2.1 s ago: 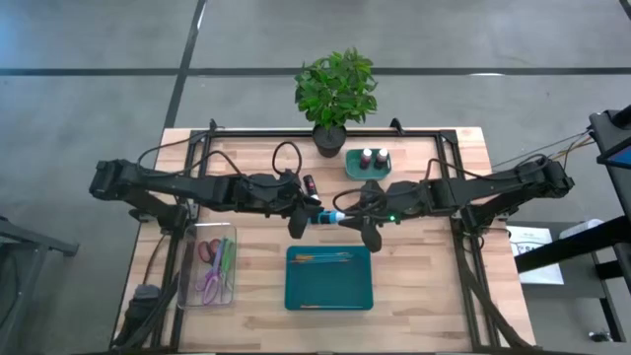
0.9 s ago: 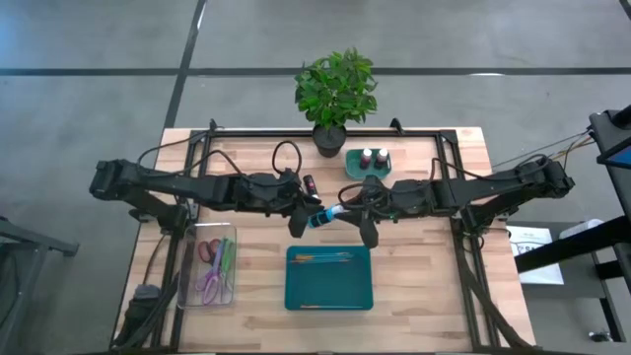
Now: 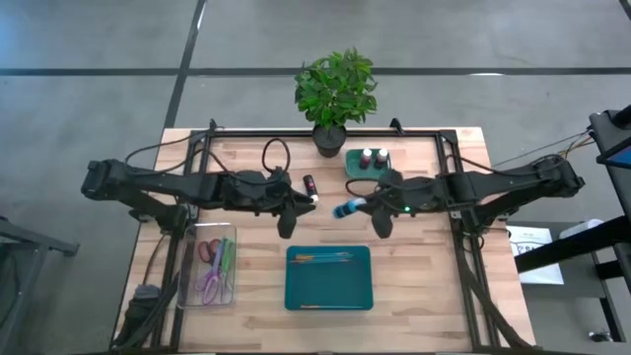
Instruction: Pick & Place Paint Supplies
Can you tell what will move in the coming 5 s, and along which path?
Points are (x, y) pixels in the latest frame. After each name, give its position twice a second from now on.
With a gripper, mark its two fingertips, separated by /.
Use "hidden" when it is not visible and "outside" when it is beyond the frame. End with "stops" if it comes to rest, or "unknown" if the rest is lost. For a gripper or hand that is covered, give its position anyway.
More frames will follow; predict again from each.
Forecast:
robot's right gripper: (355, 208)/(357, 202) (372, 200)/(375, 195) (373, 177)/(376, 172) (370, 174)/(372, 169) (370, 167)/(373, 162) stops

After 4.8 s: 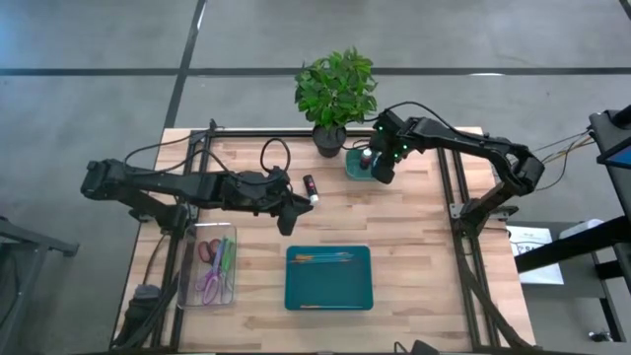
robot's left gripper: (310, 202)/(313, 208) (310, 203)/(313, 208) (309, 203)/(312, 208) (309, 203)/(312, 208) (308, 203)/(311, 209) (308, 204)/(311, 209) (308, 204)/(311, 209) (308, 204)/(311, 210) (296, 198)/(297, 207) (305, 185)/(302, 197) (308, 176)/(299, 191)
robot's right gripper: (376, 165)/(378, 161) (373, 165)/(375, 160) (370, 166)/(373, 161) (366, 166)/(368, 161) (365, 169)/(368, 162) (363, 166)/(367, 157) (367, 163)/(371, 154) (374, 161)/(380, 153) (383, 165)/(388, 160) stops

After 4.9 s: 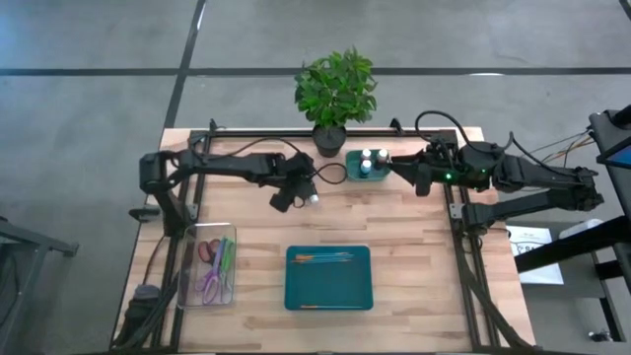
black paint bottle: (311, 188) (311, 189) (311, 189) (310, 194) (308, 199) (308, 204) (308, 206) (307, 208) stops
robot's left gripper: (307, 178)/(298, 194) (311, 176)/(302, 191) (315, 181)/(308, 193) (312, 192)/(307, 203) (303, 200)/(300, 212) (303, 206)/(302, 213) (309, 202)/(308, 211) (309, 204)/(308, 215) (307, 208)/(307, 219) stops
robot's right gripper: (387, 165)/(390, 160) (387, 167)/(389, 162) (387, 168)/(389, 163) (387, 170)/(389, 164) (387, 172)/(388, 166) (390, 191)/(388, 182) (367, 235)/(364, 219) (337, 227)/(336, 206) (325, 228)/(325, 198) (317, 222)/(317, 192) (315, 223)/(315, 195)

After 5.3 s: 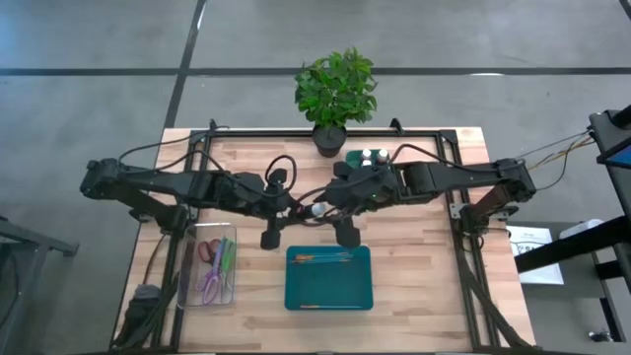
black paint bottle: (309, 212) (307, 211) (316, 209) (340, 203) (364, 198) (380, 189) (383, 177) hidden hidden hidden hidden
robot's left gripper: (307, 210)/(306, 221) (307, 211)/(306, 222) (300, 209)/(300, 220) (297, 207)/(298, 227) (276, 209)/(278, 234) (270, 210)/(274, 234) stops
robot's right gripper: (315, 220)/(315, 203) (315, 216)/(315, 207) (316, 215)/(316, 207) (320, 214)/(320, 206) (352, 206)/(353, 198) (388, 187)/(392, 182) (384, 177)/(388, 173) (385, 169)/(390, 165) stops

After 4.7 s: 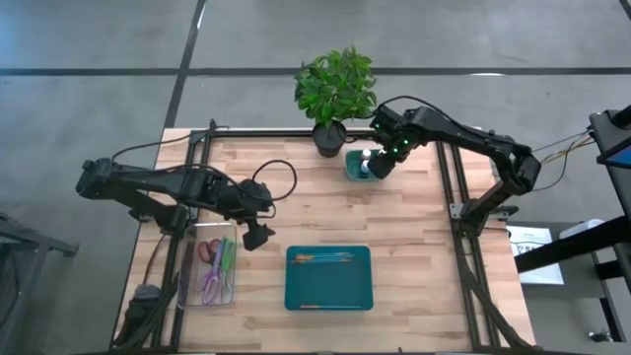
robot's left gripper: (268, 211)/(274, 233) (268, 211)/(275, 233) (268, 213)/(274, 235) (268, 213)/(274, 235) (268, 213)/(274, 235) (268, 213)/(274, 235) (268, 213)/(274, 235) (268, 213)/(274, 235) (264, 213)/(270, 235) (273, 225)/(277, 243) (269, 219)/(269, 225)
robot's right gripper: (382, 167)/(386, 163) (380, 166)/(385, 163) (380, 167)/(384, 163) (380, 164)/(384, 160) (379, 167)/(383, 162) (379, 168)/(382, 164) (378, 170)/(383, 163) (378, 167)/(384, 159) (392, 177)/(397, 169) (420, 183)/(420, 176) (431, 175)/(429, 170)

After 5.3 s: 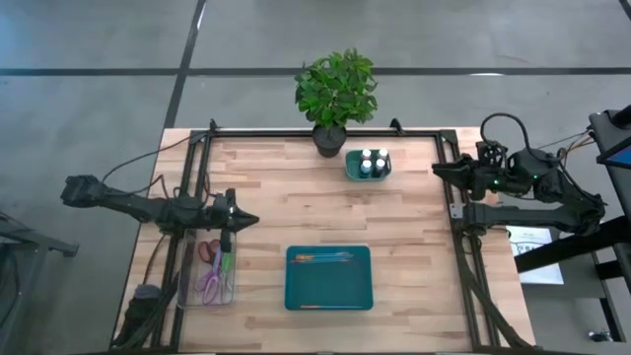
robot's right gripper: (431, 172)/(430, 167) (437, 165)/(435, 160) (451, 156)/(448, 150) (451, 155)/(448, 150) (451, 158)/(448, 151) (447, 162)/(447, 151) (434, 202)/(429, 188) (419, 211)/(414, 199) (403, 218)/(400, 205) (398, 211)/(398, 198) (397, 208)/(397, 196)

